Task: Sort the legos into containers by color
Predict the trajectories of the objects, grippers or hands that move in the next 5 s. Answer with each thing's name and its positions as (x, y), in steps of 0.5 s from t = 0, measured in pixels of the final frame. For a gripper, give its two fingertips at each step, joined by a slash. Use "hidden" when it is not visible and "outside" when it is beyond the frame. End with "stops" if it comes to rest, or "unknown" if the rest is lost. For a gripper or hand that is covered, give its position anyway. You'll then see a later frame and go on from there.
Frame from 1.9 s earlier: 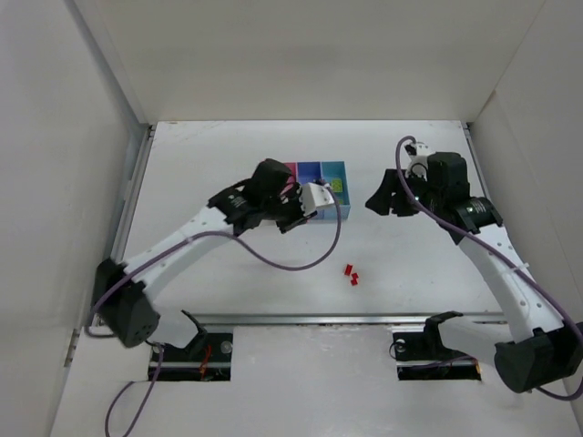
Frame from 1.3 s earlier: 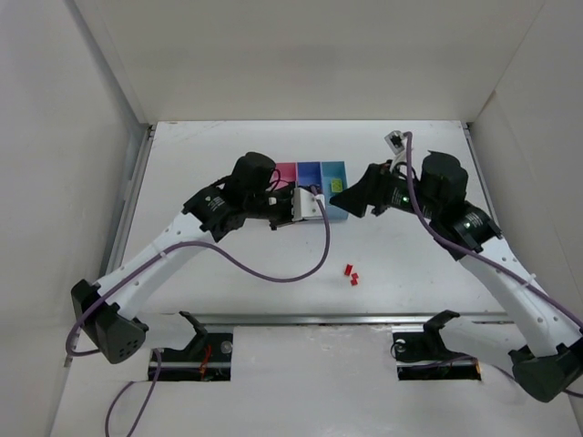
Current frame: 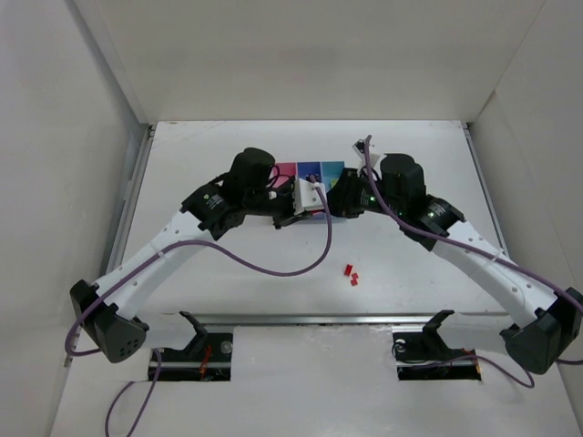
rounded red lego: (319, 212) (333, 202) hidden hidden (289, 203) stops
robot's left gripper: (312, 208)/(313, 215) (308, 203)/(310, 210) (275, 203)/(279, 208) (267, 201)/(271, 206) (268, 200)/(272, 205) (283, 182)/(287, 186) (285, 188)/(289, 191) (277, 189)/(290, 196) (278, 163)/(292, 171) (258, 146)/(275, 155) (245, 147)/(264, 155)
robot's right gripper: (313, 204)/(316, 204) (330, 194)/(333, 194) (294, 168)/(297, 168) (283, 182)/(287, 182) (277, 184)/(295, 182) (319, 137)/(339, 140) (363, 138)/(384, 143) (365, 141)/(386, 145) (358, 195)/(381, 194) (336, 261)/(364, 259) (336, 270)/(356, 268)

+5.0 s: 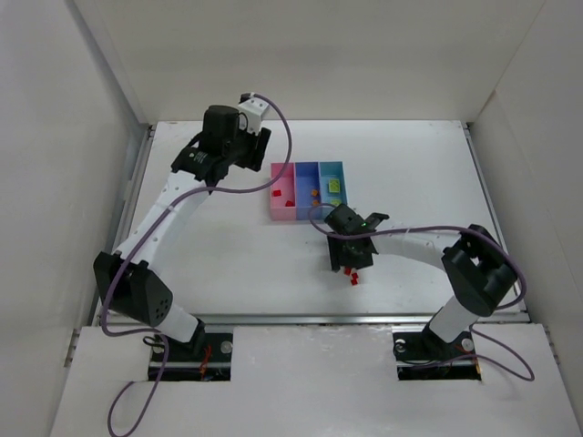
long red lego: (348, 269) (339, 261) hidden (283, 187) (287, 196) stops
robot's left gripper: (245, 146)/(263, 155) (241, 145)/(259, 153) (209, 137)/(236, 145) (189, 137)/(218, 141) (194, 137)/(222, 142) (203, 139)/(230, 145) (205, 140)/(232, 145) (203, 140)/(230, 145) (203, 140)/(230, 145) (203, 140)/(230, 145) (197, 139)/(226, 144)
robot's right gripper: (336, 270)/(355, 267) (337, 256)/(338, 256) (280, 162)/(283, 162) (271, 176)/(290, 172) (298, 169)/(322, 163) (357, 278)/(382, 274) (349, 289)/(370, 284) (345, 283)/(359, 280) (350, 282)/(361, 280) (354, 282)/(354, 282) (293, 195)/(295, 195)

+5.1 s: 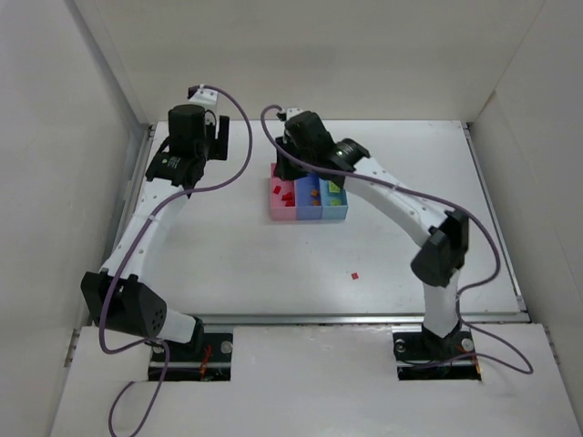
robot's left gripper: (187, 138)/(217, 142) (172, 137)/(204, 139) (174, 138)/(206, 140) (176, 138)/(209, 140) (178, 138)/(210, 140) (178, 138)/(210, 140) (180, 138)/(212, 140) (180, 138)/(212, 140) (180, 138)/(212, 140) (180, 138)/(212, 140) (175, 137)/(208, 139)
robot's right gripper: (278, 172)/(279, 172) (279, 175)/(281, 174) (277, 185)/(292, 180) (277, 176)/(289, 173) (271, 188)/(297, 179) (302, 195)/(330, 185) (342, 279)/(369, 271) (342, 279)/(358, 275) (344, 275)/(346, 274) (308, 225)/(311, 224) (283, 189)/(287, 187)

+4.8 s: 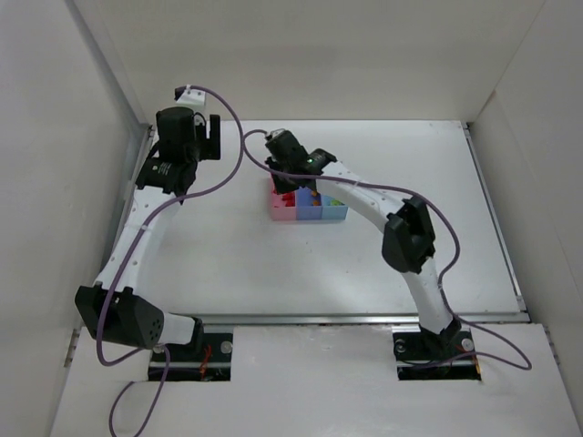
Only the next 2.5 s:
robot's right gripper: (279, 188)/(281, 187) (278, 186)/(292, 182) (277, 189)/(293, 182) (383, 161)/(414, 164) (449, 155)/(485, 170) (455, 155)/(490, 171)

